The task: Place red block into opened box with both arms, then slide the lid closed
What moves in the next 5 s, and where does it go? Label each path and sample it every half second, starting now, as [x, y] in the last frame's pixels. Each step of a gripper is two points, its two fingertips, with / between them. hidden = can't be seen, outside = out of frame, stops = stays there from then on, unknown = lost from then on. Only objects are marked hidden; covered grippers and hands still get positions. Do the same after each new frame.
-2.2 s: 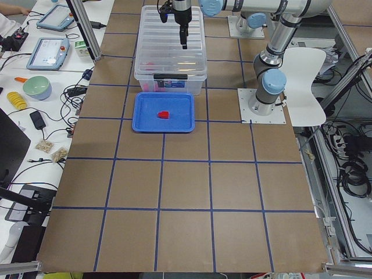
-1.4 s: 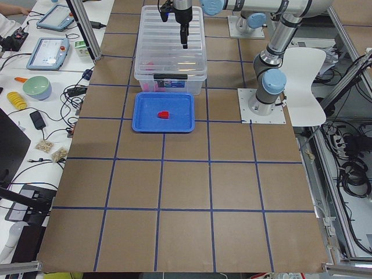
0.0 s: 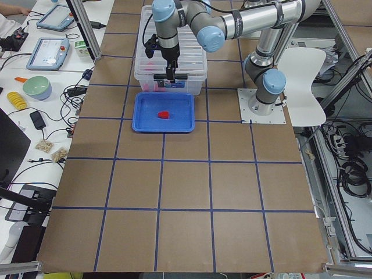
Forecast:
red block: [163, 115] [163, 115] [163, 115] [163, 115] [163, 115] [163, 115] [163, 115] [161, 108] [154, 87] [149, 68] [156, 67]
clear plastic box lid: [171, 39] [171, 39] [172, 33] [172, 26] [172, 19] [172, 17] stops
robot's left gripper: [173, 83]/[176, 69] [170, 96]/[173, 81] [165, 112]/[167, 98] [163, 118]/[165, 105] [164, 120]/[165, 107] [165, 122]/[166, 109] [166, 122]/[166, 112] [163, 119]/[164, 114] [151, 104]/[152, 99] [152, 68]/[153, 63] [164, 59]/[164, 54]
robot's right gripper: [170, 10]/[169, 2] [170, 11]/[170, 4] [169, 6]/outside [169, 2]/outside outside outside outside outside outside outside outside

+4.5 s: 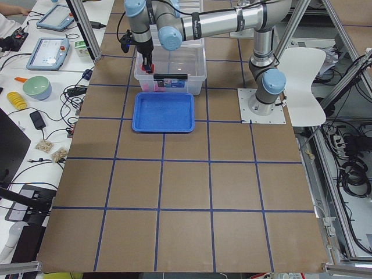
red block: [148, 68] [156, 67] [163, 67] [167, 69] [167, 73] hidden hidden hidden hidden hidden hidden
robot's left gripper: [151, 71]/[152, 66] [163, 58]/[163, 54] [169, 66]/[169, 62] [170, 74]/[170, 70] [171, 78]/[171, 74] [170, 81]/[170, 77] [169, 82]/[169, 74] [167, 76]/[167, 65] [165, 59]/[165, 48] [173, 44]/[172, 32] [179, 47]/[179, 35]

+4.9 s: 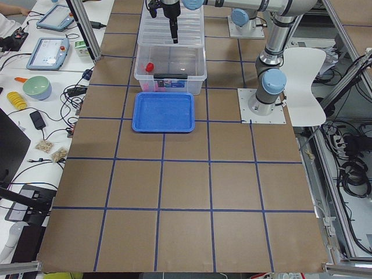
clear plastic box lid: [172, 14] [172, 14] [172, 14] [172, 18] [172, 24] [172, 31] [171, 38] stops
robot's left gripper: [177, 45]/[177, 33] [182, 52]/[182, 41] stops
robot's right gripper: outside outside outside outside outside [172, 5]/outside [171, 7]/outside outside outside outside outside

